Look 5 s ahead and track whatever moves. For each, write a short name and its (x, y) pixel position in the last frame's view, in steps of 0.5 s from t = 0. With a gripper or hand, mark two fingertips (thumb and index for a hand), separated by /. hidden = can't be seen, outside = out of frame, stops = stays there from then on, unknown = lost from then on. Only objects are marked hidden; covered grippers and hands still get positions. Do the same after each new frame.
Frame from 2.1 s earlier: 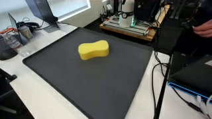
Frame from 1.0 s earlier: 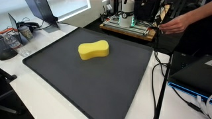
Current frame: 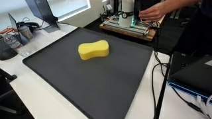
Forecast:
thin wooden stick: (140, 17) (152, 16) (158, 15) (158, 14) (157, 12) (157, 10) (156, 9) (146, 9) (129, 8) (113, 9) (112, 14)
white ring VR controller: hidden hidden hidden hidden hidden hidden hidden hidden (195, 8) (199, 9) hidden
hand on the right: (142, 12)/(139, 13) (153, 9)/(150, 10) (159, 7)/(156, 7) (159, 5)/(156, 6) (159, 5)/(156, 5) (159, 5)/(156, 5) (170, 13)/(166, 14) outside outside outside outside
hand on the left: outside outside outside outside outside outside outside outside (194, 8)/(181, 15) (197, 9)/(186, 19) outside
gripper: (135, 4)/(149, 4) outside outside outside outside outside outside outside outside outside (113, 0)/(115, 1)

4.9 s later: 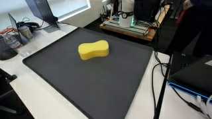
thin wooden stick: (112, 11) (113, 23) (114, 36) (107, 44) (86, 45) (73, 45) (71, 46) (66, 47) (63, 46) (61, 45) (62, 43)
white ring VR controller: hidden hidden hidden (210, 14) (206, 10) hidden hidden (179, 4) (170, 2) hidden hidden
hand on the left: outside outside outside (208, 13)/(202, 22) (203, 10)/(195, 19) outside outside (180, 4)/(169, 12) (170, 2)/(162, 8) outside outside
gripper: outside (121, 11)/(123, 12) (121, 27)/(123, 28) (110, 39)/(111, 41) (83, 39)/(84, 41) (68, 38)/(69, 39) (66, 40)/(67, 41) (60, 41)/(60, 42) (59, 41)/(58, 42) (56, 40)/(56, 41) (58, 38)/(58, 38)

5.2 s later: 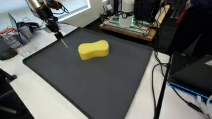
thin wooden stick: (64, 43) (73, 41) (80, 38) (86, 33) (90, 28) (91, 28) (94, 28) (102, 25) (110, 24) (110, 26) (110, 28)
gripper: (61, 37)/(60, 37) (71, 36)/(70, 36) (79, 33)/(79, 33) (86, 28)/(85, 28) (89, 22)/(89, 22) (89, 22)/(89, 22) (92, 22)/(92, 22) (101, 17)/(102, 17) (113, 13)/(115, 13) (118, 11)/(119, 12) (111, 18)/(113, 19)

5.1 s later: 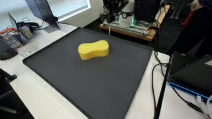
thin wooden stick: (110, 29) (96, 31) (82, 34) (78, 40) (82, 47) (84, 50) (85, 51) (86, 52) (85, 50) (85, 46) (85, 42)
hand on the left: outside outside outside (210, 2)/(204, 7) (207, 5)/(201, 10) (207, 6)/(200, 13) (207, 7)/(198, 14) (207, 5)/(199, 11) outside outside outside
gripper: (110, 19)/(111, 20) (90, 25)/(92, 26) (76, 26)/(77, 27) (74, 32)/(74, 33) (81, 42)/(81, 43) (82, 44)/(83, 45) (83, 46)/(84, 47) (84, 47)/(85, 47) (83, 45)/(84, 46) (83, 39)/(83, 40) (80, 29)/(81, 30)

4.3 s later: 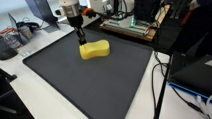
thin wooden stick: (85, 48) (85, 44) (85, 39) (85, 39) (88, 45) (90, 50) (87, 53) (83, 53) (79, 51) (75, 49) (72, 46)
gripper: (82, 42)/(83, 43) (82, 34)/(83, 35) (79, 27)/(80, 27) (83, 32)/(83, 33) (87, 40)/(88, 41) (91, 45)/(92, 46) (91, 49)/(93, 51) (80, 48)/(81, 50) (73, 45)/(75, 46) (69, 45)/(70, 46) (65, 44)/(66, 45)

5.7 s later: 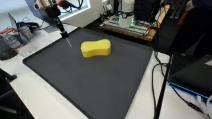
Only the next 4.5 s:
thin wooden stick: (69, 42) (75, 34) (85, 28) (95, 25) (101, 23) (105, 21) (106, 28) (107, 36) (107, 42) (106, 45)
gripper: (65, 36)/(66, 37) (73, 28)/(73, 28) (82, 21)/(83, 22) (93, 17)/(94, 17) (103, 12)/(104, 13) (105, 12)/(107, 13) (106, 20)/(108, 20) (107, 30)/(108, 31) (106, 37)/(107, 38) (106, 40)/(107, 41)

